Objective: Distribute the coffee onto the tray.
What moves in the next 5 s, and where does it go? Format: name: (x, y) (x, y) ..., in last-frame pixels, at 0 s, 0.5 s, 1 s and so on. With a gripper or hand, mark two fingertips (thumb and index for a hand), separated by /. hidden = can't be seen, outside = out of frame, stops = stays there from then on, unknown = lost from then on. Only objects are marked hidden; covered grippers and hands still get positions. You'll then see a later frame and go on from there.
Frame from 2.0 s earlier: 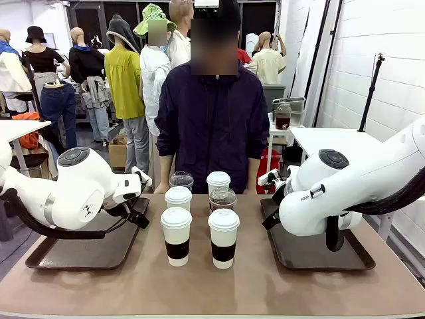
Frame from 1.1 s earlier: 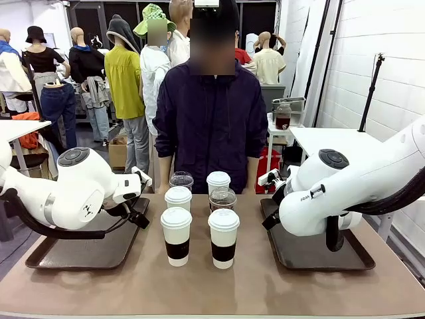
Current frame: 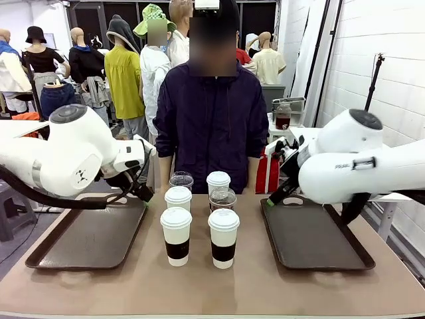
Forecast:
white lidded coffee cup with black sleeve: (177, 237) (177, 237) (177, 237) (177, 237) (177, 237) (177, 237) (177, 237) (177, 237) (177, 237) (169, 229) (136, 195)
hand on the left: (168, 196)/(163, 203) (169, 196)/(163, 203) (169, 196)/(164, 203) (169, 195)/(164, 202) (169, 195)/(164, 201) (169, 192)/(164, 199) (172, 182)/(164, 188) (179, 166)/(164, 171) (187, 194)/(172, 209) (183, 203)/(168, 221) (151, 171)/(136, 185)
robot's left gripper: (152, 206)/(132, 194) (151, 194)/(130, 182) (149, 186)/(128, 175) (142, 177)/(126, 165) (137, 174)/(121, 165) stops
robot's right gripper: (286, 191)/(269, 204) (291, 181)/(275, 196) (290, 177)/(275, 192) (287, 166)/(277, 181) (285, 159)/(275, 173) (284, 160)/(275, 173) (285, 159)/(275, 172) (285, 159)/(275, 173) (285, 159)/(275, 172) (280, 150)/(274, 164) (271, 161)/(271, 176)

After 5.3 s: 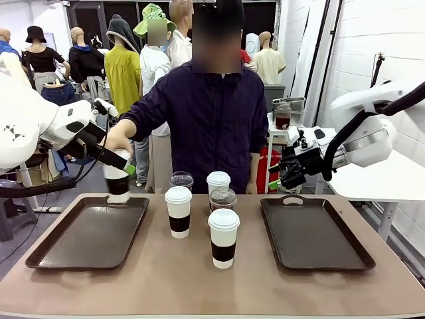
white lidded coffee cup with black sleeve: (117, 175) (78, 207) (74, 217) stops
white lidded coffee cup with black sleeve: (218, 194) (218, 194) (218, 194) (218, 194) (218, 194) (218, 194) (218, 194) (218, 194) (218, 194) (219, 192) (214, 183)
hand on the left: (131, 152)/(117, 163) (92, 189)/(70, 191) (88, 203)/(62, 201) (150, 179)/(141, 187) (172, 188)/(166, 195) (186, 193)/(182, 200) (186, 191)/(182, 199) (201, 183)/(199, 191) (222, 176)/(213, 180) (228, 174)/(218, 179) (218, 168)/(212, 175)
hand on the right: (247, 192)/(250, 199) (246, 190)/(250, 197) (246, 188)/(249, 195) (251, 190)/(254, 197) (256, 191)/(259, 198) (260, 193)/(263, 200) (257, 192)/(260, 199) (251, 191)/(254, 198) stops
robot's right gripper: (269, 173)/(269, 186) (270, 174)/(270, 187) (269, 177)/(270, 190) (263, 192)/(264, 204) (253, 200)/(254, 212) (251, 200)/(252, 212) (249, 201)/(251, 212) (240, 207)/(241, 218) (236, 208)/(238, 219) (232, 209)/(234, 220) (229, 210)/(231, 221)

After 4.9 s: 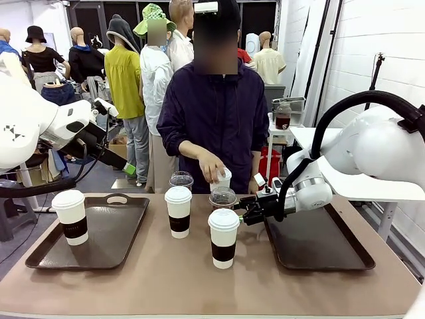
white lidded coffee cup with black sleeve: (220, 189) (185, 165) (127, 170) (87, 192) stops
clear plastic cup of iced coffee: (222, 213) (222, 213) (222, 213) (221, 212) (226, 205) (248, 183) (271, 190) (275, 194) (279, 198) (285, 207) (293, 217)
hand on the left: (224, 175)/(216, 182) (190, 145)/(184, 153) (137, 152)/(119, 157) (97, 178)/(76, 176) (110, 178)/(91, 176) (175, 172)/(167, 177) (184, 195)/(179, 202) (185, 195)/(180, 201) (182, 194)/(178, 201) (179, 193)/(175, 200) (175, 191)/(171, 198)
hand on the right: (248, 191)/(252, 197) (250, 192)/(254, 198) (250, 192)/(254, 198) (250, 191)/(254, 197) (250, 191)/(253, 198) (253, 192)/(256, 199) (261, 191)/(264, 198) (258, 192)/(261, 200) (254, 192)/(257, 199) (243, 197)/(252, 210) (227, 205)/(246, 228)
robot's right gripper: (230, 210)/(232, 221) (225, 211)/(228, 222) (220, 211)/(223, 222) (218, 213)/(220, 221) (222, 208)/(224, 215) (244, 182)/(245, 188) (265, 191)/(267, 198) (271, 196)/(273, 203) (272, 198)/(274, 205) (286, 210)/(289, 218) (291, 221)/(294, 230)

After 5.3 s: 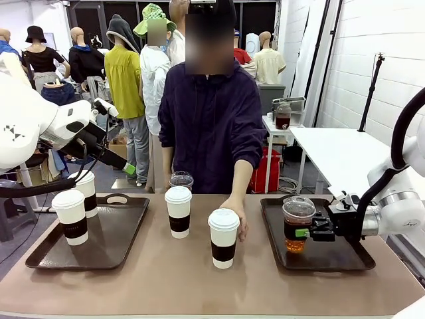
white lidded coffee cup with black sleeve: (224, 238) (226, 227) (228, 177) (194, 148) (160, 150) (101, 181) (85, 200) (83, 205) (81, 204) (78, 206) (78, 206)
hand on the left: (172, 189)/(169, 197) (172, 184)/(168, 191) (180, 158)/(177, 165) (195, 128)/(188, 138) (167, 126)/(154, 135) (115, 163)/(97, 165) (98, 185)/(76, 181) (97, 190)/(74, 184) (95, 189)/(72, 184) (97, 186)/(72, 183) (111, 152)/(93, 155)
hand on the right: (218, 210)/(242, 239) (219, 211)/(236, 233) (225, 166)/(235, 180) (204, 141)/(200, 152) (197, 143)/(193, 156) (224, 172)/(226, 181) (241, 190)/(247, 195) (241, 189)/(245, 195) (239, 189)/(243, 195) (245, 189)/(249, 195) (257, 190)/(262, 195)
robot's right gripper: (292, 225)/(295, 233) (293, 229)/(296, 238) (294, 228)/(298, 238) (298, 228)/(303, 240) (310, 230)/(316, 243) (316, 231)/(321, 244) (315, 231)/(321, 244) (321, 218)/(326, 230) (319, 200)/(325, 211) (313, 200)/(320, 212) (314, 199)/(320, 211)

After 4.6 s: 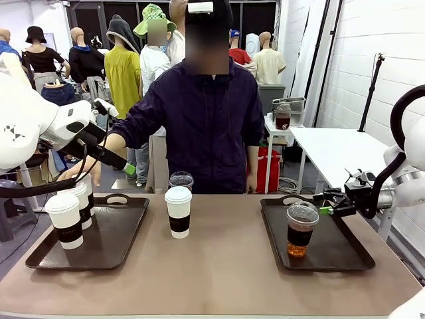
white lidded coffee cup with black sleeve: (179, 212) (179, 212) (179, 212) (179, 212) (179, 212) (179, 212) (179, 212) (179, 212) (179, 212) (180, 200) (176, 153)
hand on the left: (98, 185)/(72, 183) (114, 144)/(98, 148) (172, 184)/(166, 190) (184, 192)/(180, 199) (176, 192)/(172, 199) (169, 194)/(164, 201) (168, 191)/(163, 199) (167, 189)/(162, 196) (164, 190)/(157, 195) (164, 179)/(156, 184) (161, 133)/(150, 143)
hand on the right: (246, 189)/(250, 195) (260, 191)/(264, 195) (259, 192)/(262, 198) (254, 191)/(258, 198) (247, 189)/(251, 196) (252, 182)/(255, 187) (228, 148)/(230, 157) (190, 183)/(192, 193) (180, 189)/(175, 203) (182, 176)/(178, 190) (178, 130)/(173, 137)
robot's right gripper: (313, 200)/(320, 212) (314, 199)/(320, 210) (302, 190)/(307, 201) (286, 185)/(291, 195) (273, 186)/(279, 195) (273, 186)/(279, 195) (264, 184)/(268, 192) (245, 184)/(248, 192) (231, 186)/(234, 194) (248, 184)/(251, 192) (255, 187)/(259, 194)

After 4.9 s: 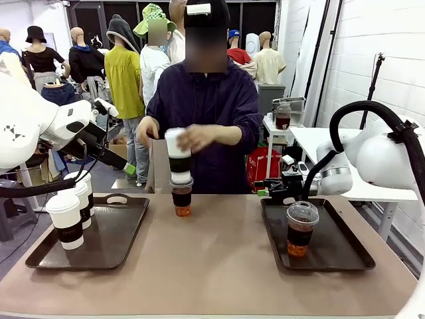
white lidded coffee cup with black sleeve: (179, 156) (164, 142) (157, 156) (137, 174) (120, 191) (117, 194) stops
hand on the left: (158, 136)/(148, 146) (171, 121)/(157, 130) (166, 136)/(151, 146) (149, 152)/(128, 162) (144, 163)/(123, 170) (165, 154)/(153, 159) (188, 169)/(182, 177) (189, 176)/(184, 185) (183, 181)/(179, 189) (183, 173)/(179, 181) outside
hand on the right: (181, 132)/(177, 140) (165, 124)/(157, 129) (172, 137)/(165, 145) (200, 154)/(198, 164) (236, 175)/(241, 184) (251, 178)/(255, 186) (259, 185)/(262, 192) (260, 187)/(264, 194) (258, 183)/(260, 190) outside outside
robot's right gripper: (254, 187)/(258, 194) (256, 187)/(259, 194) (255, 187)/(259, 194) (241, 184)/(242, 191) (226, 185)/(227, 193) (226, 186)/(228, 193) (222, 186)/(223, 194) (210, 188)/(212, 196) (200, 191)/(202, 199) (200, 191)/(202, 199) (196, 191)/(196, 199)

